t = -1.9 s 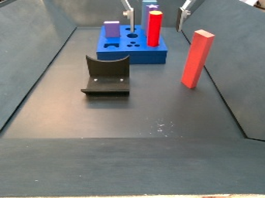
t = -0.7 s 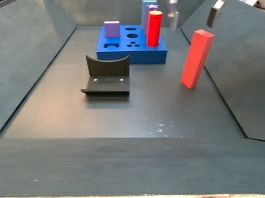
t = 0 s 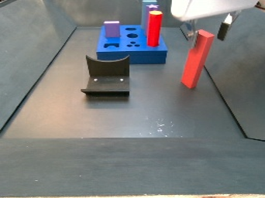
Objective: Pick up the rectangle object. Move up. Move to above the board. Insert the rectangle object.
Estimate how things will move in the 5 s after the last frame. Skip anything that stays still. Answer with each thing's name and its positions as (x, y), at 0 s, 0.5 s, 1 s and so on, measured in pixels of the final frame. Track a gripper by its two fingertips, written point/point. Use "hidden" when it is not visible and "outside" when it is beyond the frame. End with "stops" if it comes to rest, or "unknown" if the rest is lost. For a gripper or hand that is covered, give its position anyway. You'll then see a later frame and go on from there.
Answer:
red rectangular block: (198, 59) (202, 57) (202, 57) (201, 57) (204, 45) (206, 31) (202, 22) (199, 13) (189, 5) hidden hidden
gripper: (193, 46)/(218, 39) (198, 50)/(209, 47) (198, 49)/(209, 46) (197, 50)/(208, 47) (200, 37)/(212, 34) (203, 19)/(215, 17) outside outside outside outside outside

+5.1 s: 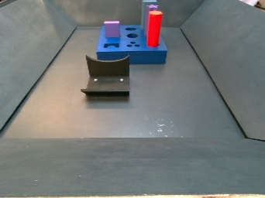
red rectangular block: hidden hidden (127, 4) (122, 7) (119, 12) (114, 12) (113, 12) (112, 12) (112, 12) (112, 12) (114, 11)

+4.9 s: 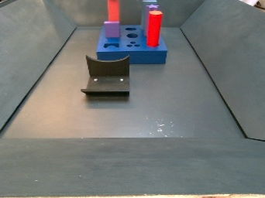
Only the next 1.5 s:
red rectangular block: (114, 11) (113, 11) (111, 14) (109, 17)
gripper: outside outside (110, 3)/(109, 6) (108, 11)/(108, 14)

